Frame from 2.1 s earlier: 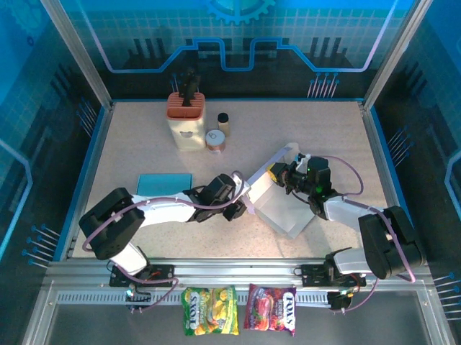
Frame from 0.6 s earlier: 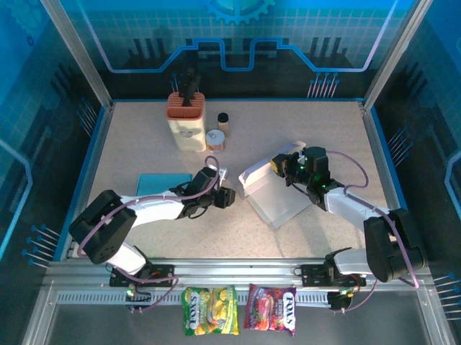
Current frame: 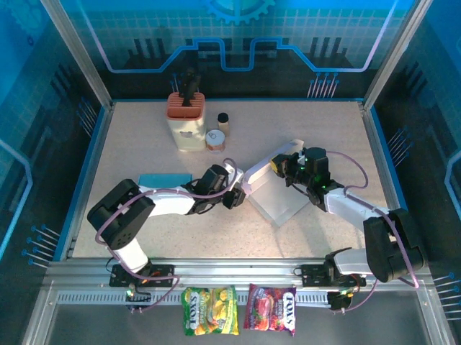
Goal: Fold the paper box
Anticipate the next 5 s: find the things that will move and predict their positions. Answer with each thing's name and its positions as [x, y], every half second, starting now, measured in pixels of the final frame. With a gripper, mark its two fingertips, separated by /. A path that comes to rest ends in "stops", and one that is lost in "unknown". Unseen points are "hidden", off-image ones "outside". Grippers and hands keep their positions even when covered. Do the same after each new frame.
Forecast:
white and lilac paper box: [279, 183] [281, 182] [281, 182] [283, 184] [283, 184] [282, 184] [282, 184] [284, 185] [285, 186] [284, 190] [284, 196]
robot's left gripper: [237, 190]/[244, 195] [243, 184]/[252, 190] [244, 183]/[251, 187] [247, 188]/[255, 193] [245, 190]/[253, 196] [240, 196]/[248, 203] [243, 189]/[249, 193] [246, 188]/[252, 192] [248, 188]/[254, 191] [250, 187]/[256, 189] [247, 183]/[254, 185]

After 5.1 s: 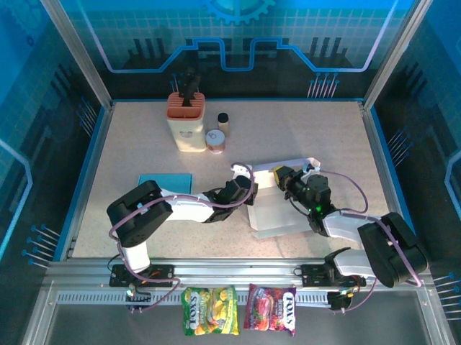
white and lilac paper box: [284, 198] [284, 197] [285, 196] [285, 196] [285, 196] [280, 188] [274, 182] [267, 179] [262, 169] [262, 162] [264, 160]
robot's left gripper: [247, 183]/[254, 184] [249, 183]/[250, 183] [249, 182]/[250, 182] [250, 182]/[250, 182] [249, 181]/[250, 181] [245, 175]/[245, 175] [237, 183]/[237, 183] [230, 171]/[230, 171] [225, 164]/[226, 164] [229, 159]/[229, 159] [230, 160]/[230, 160]
robot's right gripper: [275, 169]/[275, 169] [275, 167]/[275, 168] [274, 167]/[274, 168] [274, 167]/[274, 167] [274, 164]/[274, 167] [294, 145]/[295, 160] [303, 151]/[307, 165] [307, 142]/[314, 152] [307, 142]/[312, 148] [298, 147]/[306, 157] [294, 145]/[298, 151]

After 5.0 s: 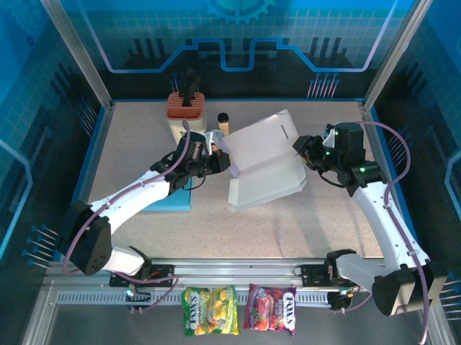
white and lilac paper box: [264, 160] [261, 158] [264, 155] [265, 154] [265, 153] [265, 150] [266, 142] [266, 140] [265, 143] [263, 147] [263, 151]
robot's left gripper: [230, 160]/[230, 160] [230, 159]/[231, 159] [231, 156]/[231, 156] [232, 154]/[232, 154] [232, 154]/[232, 154] [232, 154]/[232, 154] [235, 144]/[235, 144] [235, 146]/[236, 146] [235, 148]/[235, 148] [234, 150]/[234, 150] [232, 153]/[232, 153]
robot's right gripper: [294, 145]/[298, 151] [293, 139]/[300, 147] [307, 110]/[313, 117] [275, 99]/[284, 106] [274, 100]/[284, 106] [267, 103]/[278, 109] [311, 92]/[314, 96] [296, 106]/[299, 110] [290, 113]/[294, 115] [283, 119]/[290, 119] [279, 126]/[288, 124]

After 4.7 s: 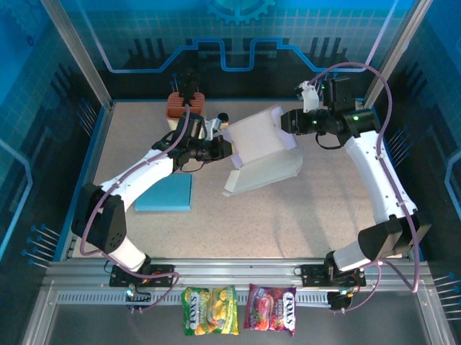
white and lilac paper box: [262, 149] [264, 152] [264, 154] [267, 156] [271, 156] [271, 156] [270, 155] [270, 155] [273, 156] stops
robot's right gripper: [281, 122]/[288, 122] [281, 127]/[289, 125] [286, 128]/[289, 127] [289, 135]/[291, 134] [296, 135]/[296, 135] [292, 139]/[298, 137] [291, 137]/[301, 135] [292, 132]/[300, 131] [297, 134]/[298, 134] [300, 135]/[300, 135] [299, 133]/[302, 132]

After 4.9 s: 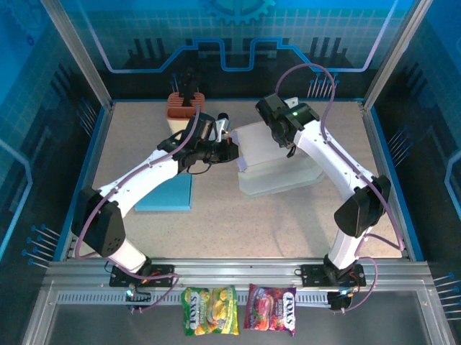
white and lilac paper box: [277, 157] [274, 157] [273, 160] [270, 168] [265, 181] [261, 188] [261, 188] [261, 188] [263, 189] [268, 189] [282, 185]
robot's left gripper: [238, 153]/[238, 153] [237, 154]/[237, 154] [238, 153]/[238, 153] [236, 166]/[236, 166] [230, 185]/[234, 185] [229, 185]/[236, 184] [233, 184]/[235, 183] [234, 184]/[234, 184] [227, 183]/[240, 180] [228, 179]/[240, 176] [214, 183]/[227, 179]
robot's right gripper: [300, 133]/[301, 133] [297, 134]/[307, 132] [299, 134]/[300, 133] [295, 152]/[296, 152] [287, 168]/[288, 167] [287, 169]/[287, 168] [287, 169]/[287, 169] [286, 169]/[287, 169] [287, 170]/[287, 170] [293, 172]/[294, 172] [305, 184]/[306, 184]

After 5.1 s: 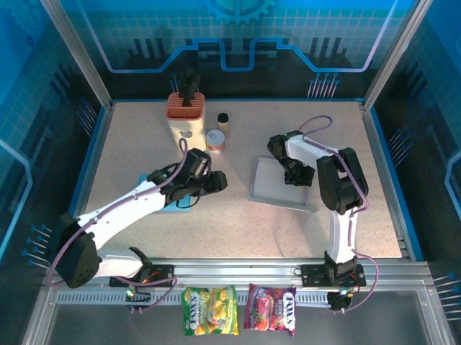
white and lilac paper box: [283, 185] [288, 179] [282, 183] [284, 182] [285, 182] [285, 182] [284, 183] [280, 183] [276, 183] stops
robot's left gripper: [211, 186]/[224, 182] [208, 202]/[219, 198] [225, 212]/[236, 210] [232, 205]/[243, 203] [221, 183]/[231, 184] [217, 187]/[227, 189] [211, 193]/[221, 195] [213, 209]/[221, 210] [216, 212]/[226, 213] [223, 179]/[236, 176] [231, 166]/[243, 165]
robot's right gripper: [308, 186]/[309, 186] [313, 200]/[314, 201] [294, 211]/[295, 213] [293, 186]/[301, 200] [265, 165]/[282, 168] [259, 170]/[264, 170] [273, 158]/[273, 158] [273, 151]/[274, 151] [265, 136]/[269, 151] [295, 135]/[309, 142] [296, 156]/[306, 156]

